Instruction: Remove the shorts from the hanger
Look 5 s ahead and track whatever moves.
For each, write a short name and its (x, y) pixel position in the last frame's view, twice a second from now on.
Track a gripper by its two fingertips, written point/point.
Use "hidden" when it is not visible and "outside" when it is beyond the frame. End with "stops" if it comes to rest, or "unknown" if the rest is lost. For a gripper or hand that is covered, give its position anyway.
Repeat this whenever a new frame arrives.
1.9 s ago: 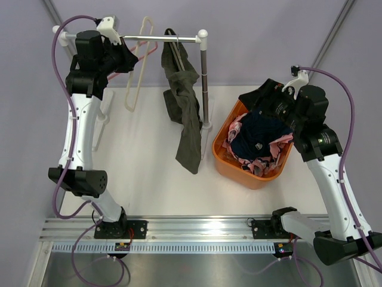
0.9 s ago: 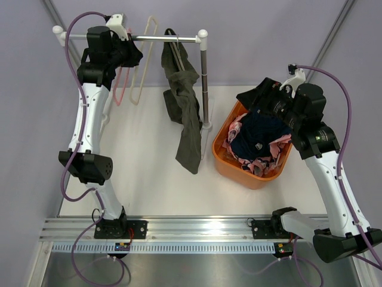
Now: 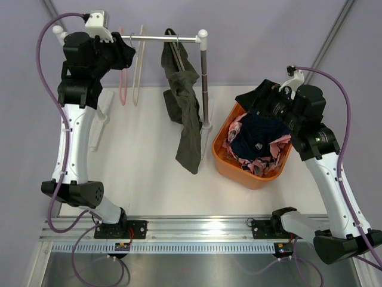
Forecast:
olive green shorts: (183, 104) (183, 104) (183, 104) (183, 104) (183, 104) (183, 105) (184, 116) (179, 131) (179, 134) stops
grey hanger: (178, 61) (178, 61) (178, 61) (178, 61) (178, 61) (178, 61) (178, 56) (171, 47) (171, 51) (172, 54) (172, 55)
robot's left gripper: (125, 49)/(134, 50) (143, 53)/(154, 55) (177, 61)/(188, 61) (170, 53)/(183, 51) (171, 55)/(184, 53) (172, 57)/(184, 56) (177, 56)/(178, 56) (169, 51)/(170, 51) (169, 56)/(170, 56) stops
robot's right gripper: (237, 97)/(252, 101) (236, 99)/(251, 102) (239, 102)/(255, 105) (243, 106)/(260, 108) (244, 109)/(261, 111) (245, 109)/(262, 111) (245, 110)/(262, 112) (243, 110)/(260, 112) (215, 116)/(232, 114) (173, 124)/(192, 117) (157, 122)/(177, 115)

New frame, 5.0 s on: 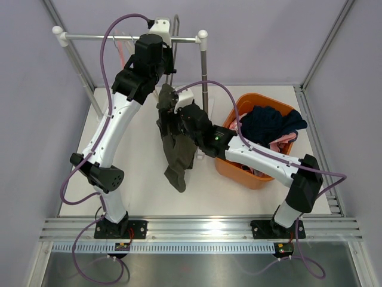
olive green shorts: (177, 135) (177, 137) (180, 145) (187, 145) (223, 113) (266, 87) (253, 118) (246, 135) stops
grey hanger: (173, 55) (170, 56) (166, 59) (162, 62) (161, 68) (161, 76) (158, 84) (159, 86) (159, 92) (171, 123) (175, 137)
robot's left gripper: (170, 58)/(171, 58) (167, 57)/(168, 57) (164, 53)/(165, 53) (161, 56)/(162, 56) (159, 61)/(160, 61) (161, 69)/(162, 69) (159, 76)/(160, 76) (159, 77)/(160, 77) (158, 80)/(159, 80) (153, 67)/(155, 67) (167, 82)/(172, 83)
robot's right gripper: (158, 122)/(176, 115) (169, 121)/(169, 121) (177, 128)/(177, 128) (192, 111)/(192, 111) (253, 49)/(253, 49) (286, 21)/(286, 21) (259, 74)/(259, 74) (247, 130)/(247, 130) (243, 142)/(247, 143) (249, 122)/(262, 127) (249, 120)/(265, 125)

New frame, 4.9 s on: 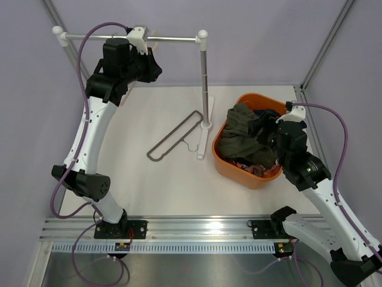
grey hanger: (175, 137) (175, 137) (175, 137) (175, 137) (175, 137) (171, 137) (175, 133) (174, 132) (175, 131) (176, 130) (177, 129)
robot's left gripper: (160, 70)/(162, 70) (165, 122)/(175, 125) (167, 142)/(177, 145) (165, 144)/(174, 146) (169, 149)/(174, 150) (173, 149)/(174, 149) (176, 140)/(177, 140) (175, 138)/(176, 138) (176, 138)/(176, 138) (177, 135)/(177, 135) (178, 134)/(179, 134)
robot's right gripper: (249, 122)/(264, 127) (249, 118)/(265, 123) (247, 117)/(263, 121) (249, 118)/(266, 122) (250, 119)/(267, 123) (251, 119)/(268, 123) (251, 119)/(268, 123) (237, 122)/(255, 124) (196, 124)/(209, 127) (188, 123)/(199, 130) (192, 124)/(201, 132)

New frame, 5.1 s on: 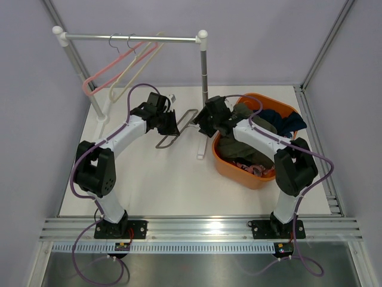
grey hanger: (177, 129) (177, 128) (177, 128) (187, 133) (190, 131) (188, 132) (184, 129) (182, 130) (189, 130) (187, 130) (186, 127)
robot's left gripper: (178, 134)/(179, 134) (177, 133)/(178, 133) (177, 133)/(178, 133) (182, 136)/(186, 136) (185, 146)/(193, 148) (187, 143)/(196, 145) (185, 142)/(195, 145) (186, 142)/(195, 145) (185, 143)/(186, 144) (180, 142)/(181, 142) (180, 138)/(181, 138)
robot's right gripper: (192, 123)/(200, 131) (196, 123)/(202, 129) (199, 122)/(199, 122) (202, 121)/(202, 121) (201, 116)/(201, 116) (199, 119)/(199, 119) (196, 115)/(196, 115) (193, 115)/(193, 115) (193, 116)/(193, 116) (191, 114)/(193, 115) (185, 102)/(200, 108)

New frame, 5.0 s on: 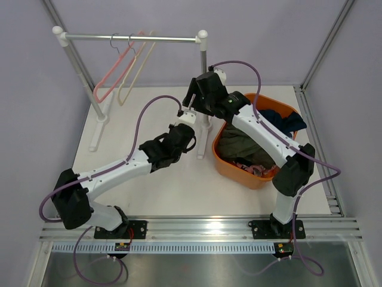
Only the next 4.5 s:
grey hanger: (186, 127) (186, 127) (177, 126) (167, 90) (168, 68) (168, 59) (168, 59) (165, 66) stops
robot's left gripper: (180, 138)/(181, 138) (180, 140)/(181, 140) (173, 138)/(174, 138) (162, 104)/(163, 104) (164, 82)/(165, 82) (165, 72)/(166, 73) (165, 76)/(166, 76) (155, 75)/(164, 75) (140, 77)/(166, 79) (141, 104)/(166, 110)
robot's right gripper: (184, 102)/(201, 108) (180, 90)/(200, 96) (195, 75)/(216, 81) (223, 78)/(245, 84) (224, 90)/(246, 95) (225, 96)/(247, 100) (224, 97)/(246, 101) (224, 97)/(246, 101) (223, 98)/(246, 101) (233, 106)/(256, 108)

